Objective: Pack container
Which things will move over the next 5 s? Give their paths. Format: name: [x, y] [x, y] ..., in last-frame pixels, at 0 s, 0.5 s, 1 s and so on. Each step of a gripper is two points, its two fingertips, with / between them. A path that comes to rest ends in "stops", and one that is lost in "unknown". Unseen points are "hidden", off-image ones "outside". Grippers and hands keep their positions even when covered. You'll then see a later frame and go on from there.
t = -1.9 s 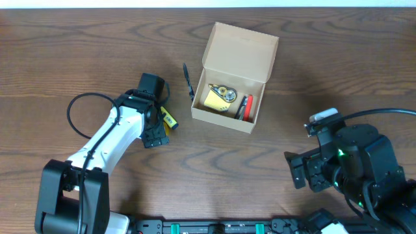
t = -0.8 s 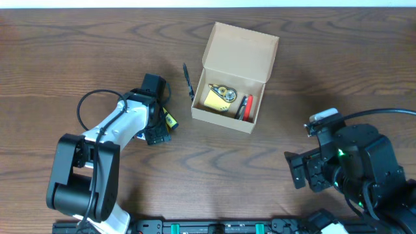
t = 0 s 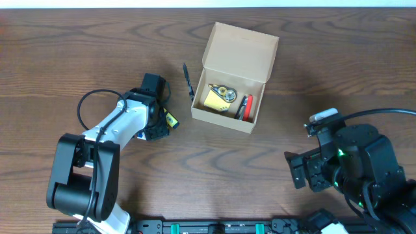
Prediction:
yellow tape roll: hidden hidden [159, 94] [168, 80] [178, 66] [188, 60] [198, 66] [203, 76] [207, 82] [214, 89] [219, 95]
robot's left gripper: [162, 134]/[159, 121] [161, 138]/[158, 124] [153, 97]/[156, 82] [157, 69]/[169, 59] [169, 66]/[183, 64] [180, 60]/[194, 62] [192, 67]/[205, 74] [194, 73]/[205, 82] [202, 84]/[211, 95] [205, 83]/[214, 94] [213, 91]/[220, 104]

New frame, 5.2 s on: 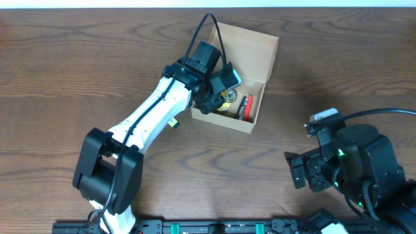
yellow tape roll: [218, 97] [218, 98] hidden [209, 108] stops
robot's left gripper: [212, 92]/[219, 105] [210, 93]/[217, 105] [208, 89]/[217, 107] [209, 47]/[223, 67] [164, 26]/[173, 31] [128, 17]/[129, 17] [119, 21]/[119, 21] [134, 38]/[135, 39] [141, 41]/[142, 41] [162, 77]/[163, 77] [184, 94]/[185, 94]
robot's right gripper: [287, 154]/[327, 139] [287, 155]/[327, 139] [287, 154]/[327, 139] [287, 155]/[327, 139] [287, 155]/[327, 139] [287, 155]/[327, 139] [286, 154]/[327, 139] [271, 120]/[312, 111] [295, 99]/[295, 99] [296, 96]/[296, 96] [272, 91]/[272, 91]

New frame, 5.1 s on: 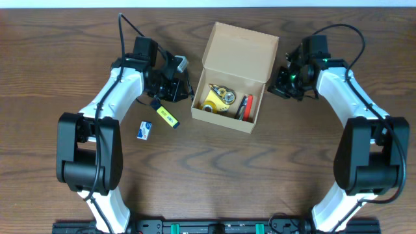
yellow tape roll: [209, 108] [216, 112] [228, 117] [230, 118] [230, 118] [230, 118] [230, 118] [230, 118] [227, 119] [219, 121] [213, 122]
open cardboard box: [235, 78] [236, 77] [246, 80] [248, 80] [248, 80] [248, 80] [248, 80] [248, 80] [243, 81] [233, 82] [226, 84]
robot's left gripper: [188, 95]/[188, 95] [201, 99]/[202, 99] [215, 103]/[215, 103] [197, 92]/[200, 92] [181, 83]/[197, 85] [181, 84]/[194, 85] [181, 84]/[191, 85] [184, 86]/[185, 86] [180, 86]/[181, 86] [163, 77]/[164, 78] [124, 55]/[124, 55]
robot's right gripper: [269, 89]/[269, 89] [268, 83]/[268, 83] [280, 87]/[280, 87] [280, 87]/[280, 87] [280, 87]/[280, 87] [280, 88]/[280, 88] [280, 89]/[280, 89] [280, 89]/[280, 89] [280, 90]/[280, 90] [270, 89]/[270, 89] [257, 93]/[257, 93]

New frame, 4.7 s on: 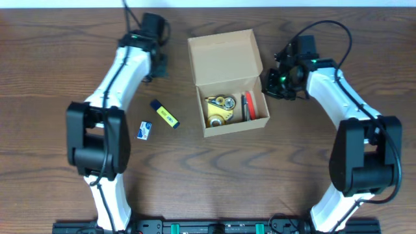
yellow tape roll: [216, 122] [210, 123] [203, 121] [202, 121] [202, 120] [202, 120] [202, 120] [202, 120] [201, 117] stops
black pen: hidden hidden hidden hidden [196, 70] [210, 82] [220, 92] [221, 94] [223, 96] [224, 93] [220, 92]
robot's left gripper: [147, 68]/[148, 68] [122, 54]/[123, 54] [124, 53]/[125, 53] [132, 43]/[133, 43] [176, 73]/[177, 74] [200, 85]/[200, 85] [212, 90]/[211, 91] [210, 90]/[210, 91] [211, 84]/[209, 96] [213, 80]/[213, 89] [197, 60]/[197, 60]
robot's right gripper: [262, 90]/[262, 90] [263, 105]/[263, 105] [256, 119]/[256, 119] [267, 105]/[267, 105] [271, 95]/[271, 95] [271, 96]/[271, 96] [271, 96]/[271, 96] [270, 94]/[270, 94] [269, 96]/[269, 96] [270, 98]/[270, 98] [266, 85]/[266, 85]

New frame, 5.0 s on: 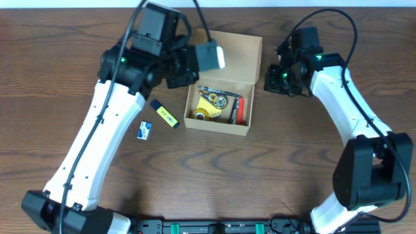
robot's left gripper: [197, 60]/[197, 60] [140, 59]/[140, 59] [148, 73]/[149, 74] [148, 68]/[149, 68] [146, 90]/[147, 90] [151, 98]/[152, 98] [148, 106]/[167, 93] [152, 113]/[168, 98] [154, 112]/[165, 100] [156, 114]/[165, 104] [158, 110]/[161, 107]
robot's right gripper: [266, 85]/[266, 85] [259, 80]/[259, 80] [258, 74]/[258, 74] [256, 74]/[256, 74] [256, 89]/[256, 89] [257, 91]/[257, 91] [264, 92]/[264, 92] stops

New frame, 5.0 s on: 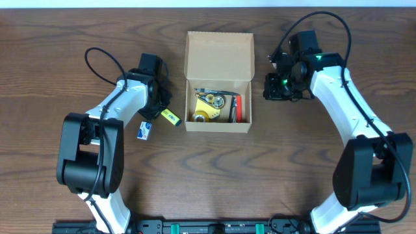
yellow highlighter with dark cap: [166, 114] [155, 89] [151, 70] [166, 73] hidden [215, 105] [215, 109] stops
robot's left gripper: [158, 110]/[161, 107] [147, 101]/[150, 98] [147, 48]/[152, 48] [185, 64]/[187, 68] [219, 88]/[218, 93] [226, 98]/[225, 103] [224, 104]/[223, 108] [224, 94]/[222, 110] [221, 70]/[220, 86] [158, 86]/[163, 99] [138, 110]/[148, 118]
robot's right gripper: [265, 94]/[265, 94] [266, 94]/[266, 94] [265, 88]/[265, 88] [270, 87]/[270, 87] [286, 78]/[286, 78] [295, 76]/[295, 76] [295, 76]/[295, 76] [295, 78]/[295, 78] [295, 78]/[295, 78] [295, 78]/[295, 78] [295, 81]/[295, 81]

